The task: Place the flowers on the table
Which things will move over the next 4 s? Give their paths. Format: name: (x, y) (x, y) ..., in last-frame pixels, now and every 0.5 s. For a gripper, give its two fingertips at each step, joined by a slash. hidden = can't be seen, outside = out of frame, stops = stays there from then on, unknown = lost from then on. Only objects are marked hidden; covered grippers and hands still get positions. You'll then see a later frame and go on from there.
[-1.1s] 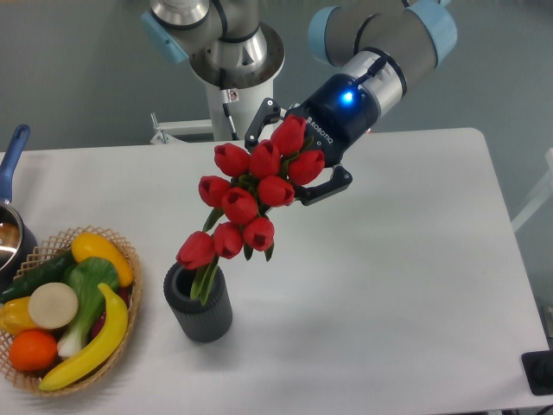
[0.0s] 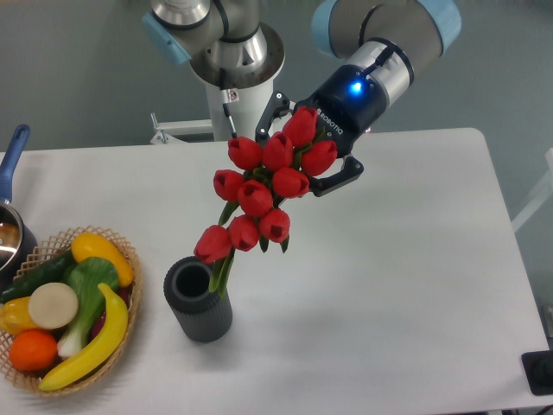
red tulip bouquet: (264, 187) (274, 199) (311, 229) (353, 248) (378, 252) (387, 254) (386, 259) (375, 266) (364, 273)
gripper: (278, 204)/(249, 178) (288, 213)/(257, 189) (325, 232)/(293, 215) (372, 243)/(340, 234) (390, 241)/(362, 236) (399, 236)/(371, 232) (399, 243)/(373, 240) (397, 252)/(372, 248) (398, 260)/(372, 255)

